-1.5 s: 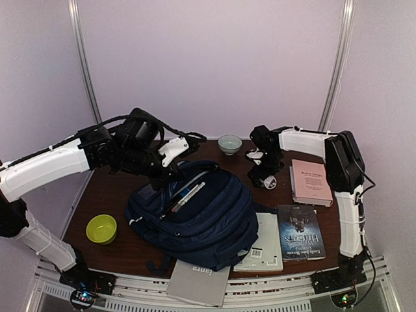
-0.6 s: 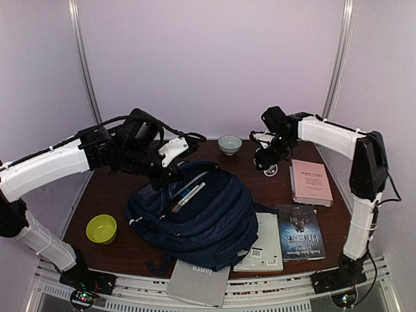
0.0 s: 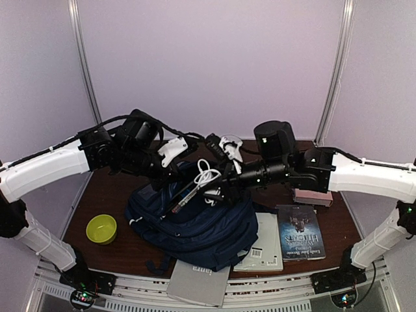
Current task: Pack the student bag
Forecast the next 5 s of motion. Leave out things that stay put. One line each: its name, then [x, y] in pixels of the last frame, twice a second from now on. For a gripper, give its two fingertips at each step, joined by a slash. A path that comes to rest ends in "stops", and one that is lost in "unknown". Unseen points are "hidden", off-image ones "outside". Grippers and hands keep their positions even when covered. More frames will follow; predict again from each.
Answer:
navy blue backpack: [193, 216] [190, 215] [188, 215] [187, 214] [189, 211] [191, 208] [195, 203] [200, 199] stops
white charger with coiled cable: [208, 181] [196, 188] [185, 195] [182, 196] [187, 198] [193, 200] [202, 197] [211, 196] [212, 199] hidden hidden
left gripper: [170, 185]/[174, 183] [166, 185]/[170, 183] [161, 186]/[165, 184] [161, 186]/[164, 184] [167, 183]/[168, 174] [174, 181]/[172, 163] [171, 181]/[171, 166] [157, 181]/[161, 177] [157, 183]/[159, 179] [154, 187]/[156, 182] [144, 188]/[146, 181]
right gripper: [201, 190]/[205, 196] [202, 189]/[207, 196] [203, 187]/[209, 196] [225, 182]/[231, 192] [227, 185]/[232, 192] [229, 188]/[233, 192] [234, 184]/[237, 187] [246, 172]/[250, 177] [248, 185]/[253, 192] [251, 189]/[256, 196] [262, 166]/[266, 173]

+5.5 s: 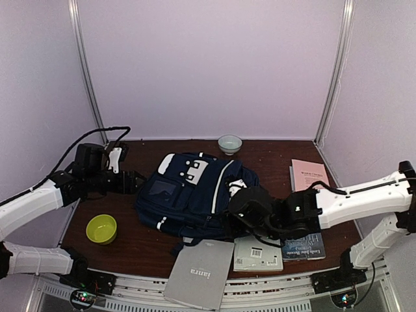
left gripper: [143, 188]/[146, 180] [146, 190]/[149, 183] [148, 191]/[151, 184] [150, 190]/[153, 183] [151, 189]/[155, 181] [151, 189]/[155, 181] [151, 189]/[155, 181] [151, 189]/[155, 181] [151, 189]/[155, 182] [167, 192]/[172, 185] [183, 204]/[187, 199]
right gripper: [224, 224]/[228, 229] [199, 229]/[203, 234] [184, 233]/[189, 237] [191, 232]/[196, 235] [200, 229]/[204, 232] [192, 231]/[197, 235] [203, 228]/[207, 231] [211, 230]/[215, 233] [211, 230]/[216, 234] [215, 225]/[219, 228] [215, 218]/[219, 221]

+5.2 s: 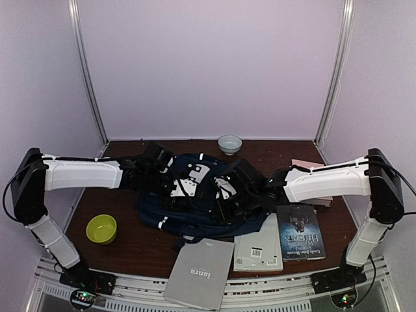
navy blue backpack: [202, 198] [200, 196] [200, 196] [200, 196] [200, 196] [200, 196] [200, 196] [203, 197] [205, 199] [200, 201] [198, 205]
grey ianra notebook: [200, 274] [200, 274] [200, 274] [200, 274] [200, 274] [200, 274] [200, 274] [200, 275] [199, 276] [198, 277] [189, 286]
left gripper: [187, 209]/[190, 205] [202, 208]/[206, 204] [202, 209]/[206, 205] [203, 209]/[207, 205] [208, 209]/[211, 205] [212, 209]/[215, 205] [212, 209]/[216, 205] [179, 208]/[184, 203] [150, 231]/[156, 225] [143, 203]/[145, 198] [164, 196]/[169, 189]
right gripper: [214, 216]/[218, 219] [210, 209]/[214, 212] [210, 214]/[214, 216] [213, 215]/[217, 218] [225, 212]/[229, 214] [237, 208]/[241, 210] [246, 202]/[250, 205] [248, 204]/[252, 207] [244, 206]/[248, 209] [219, 218]/[223, 222] [201, 223]/[205, 227]

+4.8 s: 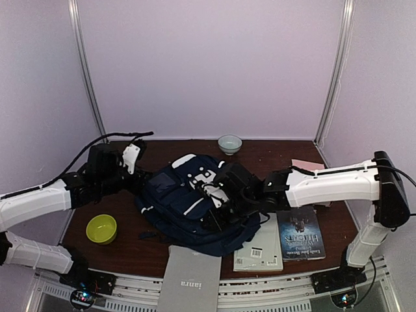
navy blue backpack: [197, 204] [199, 206] [199, 206] [199, 206] [201, 205] [200, 201] [186, 206] [179, 209] [181, 207] stops
grey ianra notebook: [190, 284] [188, 288] [188, 289] [189, 288] [190, 287] [186, 284] [166, 284] [155, 284] stops
left gripper: [147, 185]/[152, 175] [185, 210]/[188, 205] [193, 222]/[196, 217] [196, 227]/[198, 222] [198, 229]/[201, 225] [191, 217]/[194, 213] [184, 210]/[186, 195] [186, 210]/[189, 198] [191, 212]/[194, 207] [190, 215]/[193, 210] [188, 217]/[190, 213]
right gripper: [203, 224]/[207, 227] [198, 223]/[202, 226] [197, 223]/[201, 226] [204, 219]/[208, 223] [224, 211]/[228, 214] [241, 196]/[245, 200] [210, 202]/[214, 205] [195, 209]/[199, 212] [199, 208]/[203, 212] [206, 204]/[210, 207] [214, 199]/[218, 202]

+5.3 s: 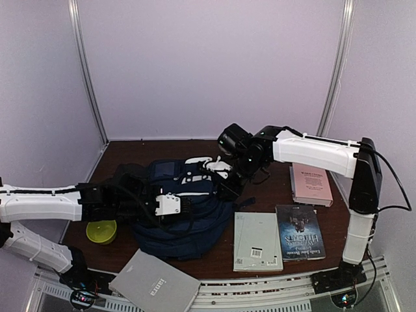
navy blue backpack: [183, 207] [180, 208] [178, 209] [174, 210] [173, 211] [173, 211] [176, 211] [176, 211] [176, 208] [180, 200] [185, 195]
left gripper: [186, 219]/[188, 214] [184, 220]/[187, 215] [174, 227]/[177, 222] [165, 226]/[168, 221] [167, 226]/[170, 222] [169, 226]/[172, 222] [175, 226]/[177, 222] [167, 215]/[171, 211] [159, 209]/[162, 206] [165, 200]/[169, 196] [168, 203]/[174, 200]
right gripper: [219, 196]/[223, 198] [217, 191]/[221, 194] [243, 191]/[250, 194] [215, 188]/[219, 191] [214, 197]/[218, 201] [214, 196]/[219, 200] [219, 196]/[223, 200] [217, 207]/[221, 210] [197, 209]/[199, 212] [203, 199]/[205, 203] [215, 195]/[217, 198]

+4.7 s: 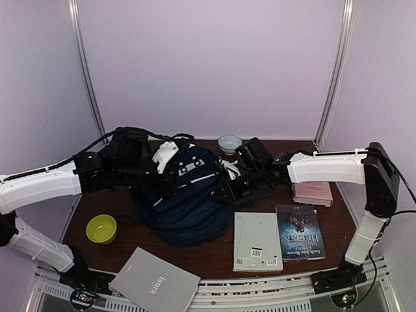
navy blue backpack: [184, 196] [187, 194] [188, 193] [190, 193] [188, 191] [206, 181] [224, 171] [237, 169] [238, 176] [234, 178] [232, 181]
left gripper: [171, 194]/[176, 191] [166, 210]/[172, 207] [162, 204]/[169, 201] [159, 198]/[165, 194] [154, 186]/[159, 182] [178, 175]/[181, 172] [201, 165]/[204, 161] [210, 164]/[212, 148] [201, 150]/[203, 128] [198, 123]/[201, 117] [191, 135]/[195, 123]
right gripper: [212, 194]/[214, 198] [217, 196]/[220, 199] [208, 196]/[211, 200] [200, 197]/[202, 201] [185, 188]/[187, 193] [204, 159]/[206, 163] [223, 129]/[225, 133] [236, 115]/[238, 119] [230, 125]/[232, 130] [218, 134]/[220, 138] [208, 145]/[210, 149]

